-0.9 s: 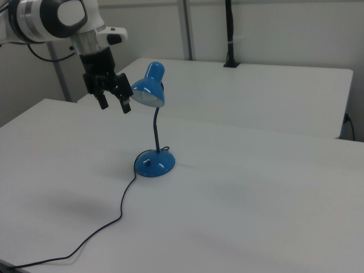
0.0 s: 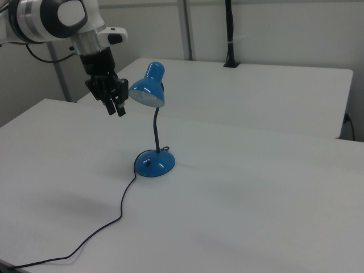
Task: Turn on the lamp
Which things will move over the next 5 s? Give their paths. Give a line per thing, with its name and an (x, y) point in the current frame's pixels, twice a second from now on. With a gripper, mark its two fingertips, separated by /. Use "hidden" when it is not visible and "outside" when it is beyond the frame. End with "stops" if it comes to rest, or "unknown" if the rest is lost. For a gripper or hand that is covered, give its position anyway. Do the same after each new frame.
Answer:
robot gripper: (112, 114)/(122, 115) (115, 119)/(118, 119) (120, 152)/(122, 153) (127, 172)/(130, 171) (138, 168)/(140, 168) (143, 166)/(145, 166) (145, 165)/(147, 164) (147, 164)/(150, 163) (142, 164)/(144, 164) (133, 166)/(136, 165) (125, 167)/(128, 166)

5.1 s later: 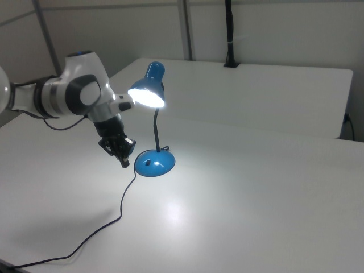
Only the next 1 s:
robot gripper: (124, 167)/(127, 167) (105, 131)/(113, 132) (98, 112)/(119, 116)

